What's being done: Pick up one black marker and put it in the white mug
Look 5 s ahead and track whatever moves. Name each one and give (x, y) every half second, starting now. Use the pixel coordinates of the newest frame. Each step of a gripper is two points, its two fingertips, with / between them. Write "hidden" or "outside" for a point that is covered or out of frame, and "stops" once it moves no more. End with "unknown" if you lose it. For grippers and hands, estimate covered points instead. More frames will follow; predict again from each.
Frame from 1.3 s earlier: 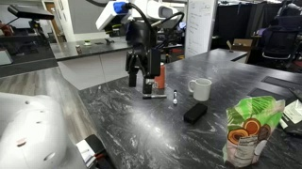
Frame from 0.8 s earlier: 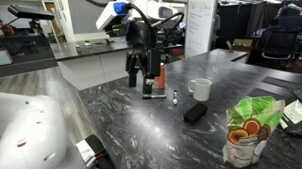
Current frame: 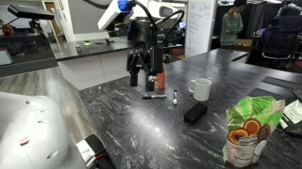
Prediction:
black two-finger gripper: (134, 86)/(150, 91) (143, 84)/(165, 85) (150, 83)/(173, 84) (156, 83)/(179, 83) (161, 82)/(184, 83) (164, 82)/(187, 82) (168, 82)/(189, 82) (169, 85)/(188, 86) (169, 87)/(187, 88) (169, 88)/(186, 90) (167, 91)/(185, 91)

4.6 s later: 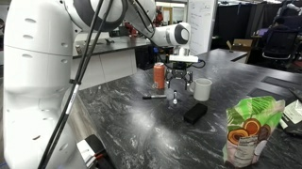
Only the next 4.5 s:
white marker with black cap: (175, 97) (175, 97) (175, 97) (175, 97) (176, 97) (180, 87) (184, 74) (188, 62) (196, 66) (200, 75)
black two-finger gripper: (168, 88)/(185, 90) (167, 91)/(185, 91) (166, 93)/(184, 93) (171, 95)/(181, 95) (174, 95)/(179, 95) (178, 85)/(181, 85) (182, 72)/(185, 71) (186, 59)/(189, 58) (194, 62)/(197, 62) (197, 69)/(201, 69)

